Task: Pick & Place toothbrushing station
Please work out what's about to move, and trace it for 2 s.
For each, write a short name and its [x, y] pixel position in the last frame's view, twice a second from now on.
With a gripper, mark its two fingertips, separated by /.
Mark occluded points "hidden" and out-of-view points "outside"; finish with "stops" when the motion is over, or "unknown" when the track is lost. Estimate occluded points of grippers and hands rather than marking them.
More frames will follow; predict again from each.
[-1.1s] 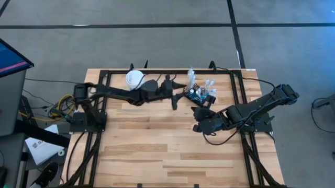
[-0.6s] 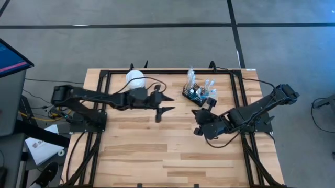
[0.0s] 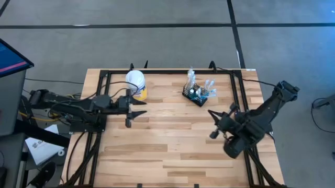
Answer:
robot's left gripper: [148, 104]/[148, 111] [139, 103]/[140, 110] [135, 108]/[135, 114] [129, 108]/[128, 115] [132, 111]/[131, 118]
robot's right gripper: [207, 110]/[207, 110] [207, 124]/[207, 124] [194, 131]/[194, 131] [212, 109]/[212, 109] [215, 106]/[215, 106]

